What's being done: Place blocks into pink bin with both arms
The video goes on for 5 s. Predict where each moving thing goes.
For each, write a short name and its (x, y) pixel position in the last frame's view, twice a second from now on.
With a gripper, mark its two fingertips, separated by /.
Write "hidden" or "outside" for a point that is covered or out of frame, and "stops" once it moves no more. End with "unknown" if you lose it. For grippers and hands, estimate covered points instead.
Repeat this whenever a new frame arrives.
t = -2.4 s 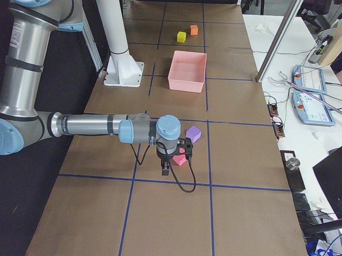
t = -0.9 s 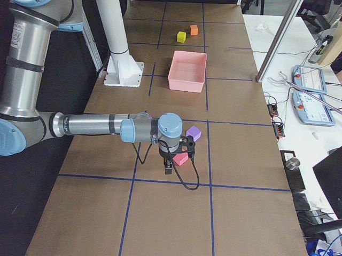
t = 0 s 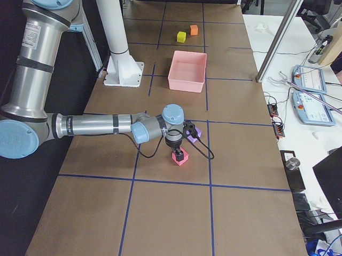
red block: (180, 157) (180, 157) (180, 157) (180, 158) (179, 154) (179, 135) (179, 109) (181, 82) (182, 67) (183, 70) (185, 73)
robot's left gripper: outside outside outside outside outside outside outside (185, 5)/(183, 7) (185, 16)/(183, 19) (185, 24)/(182, 28) (184, 31)/(180, 35)
robot's right gripper: (170, 145)/(178, 159) (172, 144)/(183, 154) (174, 145)/(186, 154) (174, 151)/(186, 161) (175, 154)/(183, 160) (175, 134)/(182, 141) (179, 97)/(185, 105) (179, 68)/(181, 76) (179, 61)/(180, 68) (181, 63)/(181, 71) (180, 61)/(181, 71)

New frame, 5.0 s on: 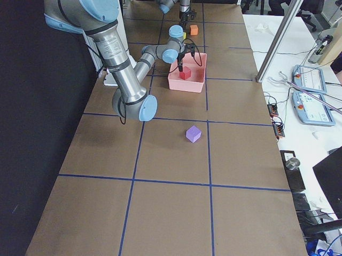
yellow block: (182, 37) (183, 38) (184, 39) (185, 40) (188, 42) (187, 53) (187, 58) (187, 63) stops
robot's left gripper: (184, 31)/(180, 35) (183, 33)/(180, 38) (182, 37)/(180, 40) (185, 40)/(184, 42) (188, 41)/(188, 43) (186, 53)/(186, 56) (184, 58)/(184, 62) (185, 57)/(185, 62) (185, 57)/(185, 62) (185, 56)/(185, 62) (186, 51)/(187, 55)
robot's right gripper: (180, 61)/(181, 71) (180, 61)/(181, 72) (179, 67)/(179, 79) (183, 80)/(181, 92) (186, 97)/(186, 110) (192, 116)/(192, 129) (195, 122)/(197, 135) (192, 121)/(200, 132) (190, 125)/(201, 133) (189, 129)/(201, 137) (188, 132)/(199, 139)

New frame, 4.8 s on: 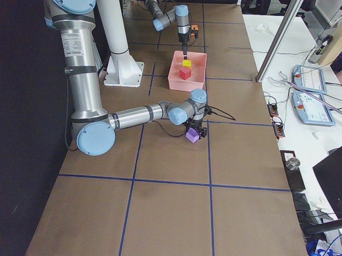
purple block: (193, 135) (194, 131) (187, 101) (180, 71) (178, 69) (177, 70) (177, 73) (176, 76) stops
robot's left gripper: (185, 55)/(186, 59) (189, 42)/(190, 46) (195, 29)/(193, 34) (197, 20)/(194, 24) (197, 16)/(194, 20) (197, 16)/(194, 20) (196, 19)/(194, 23) (194, 21)/(195, 26) (192, 24)/(194, 29) (191, 28)/(192, 32) (194, 29)/(195, 33)
robot's right gripper: (188, 131)/(199, 138) (190, 128)/(197, 133) (187, 92)/(193, 99) (177, 65)/(179, 72) (176, 63)/(176, 70) (175, 68)/(175, 73) (174, 72)/(174, 77) (175, 67)/(174, 75) stops

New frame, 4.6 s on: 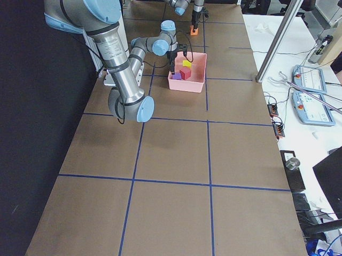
orange block: (194, 30) (196, 30) (197, 32) (193, 42) (188, 51) (185, 56) (181, 60) (179, 62) (178, 63) hidden hidden
robot's left gripper: (192, 29)/(193, 33) (195, 29)/(196, 33) (200, 30)/(201, 32) (199, 40)/(201, 41) (189, 53)/(191, 54) (181, 57)/(183, 59) (176, 57)/(179, 60) (179, 46)/(182, 48) (186, 30)/(188, 32) (188, 15)/(187, 18) (190, 1)/(187, 5)
robot's right gripper: (173, 66)/(173, 74) (173, 66)/(173, 75) (174, 66)/(173, 75) (173, 66)/(173, 76) (174, 68)/(174, 77) (174, 68)/(174, 78) (174, 69)/(174, 78) (175, 71)/(175, 81) (179, 80)/(180, 90) (184, 98)/(187, 110) (181, 126)/(185, 142)

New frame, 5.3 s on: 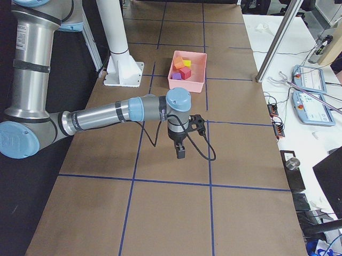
robot's right gripper: (175, 140)/(180, 157) (172, 145)/(176, 162) (171, 145)/(175, 163) (165, 144)/(169, 162) (166, 146)/(169, 164) (165, 148)/(168, 167) (166, 148)/(169, 166) (165, 152)/(168, 170) (165, 153)/(168, 171) (164, 156)/(166, 174) (164, 156)/(165, 174)

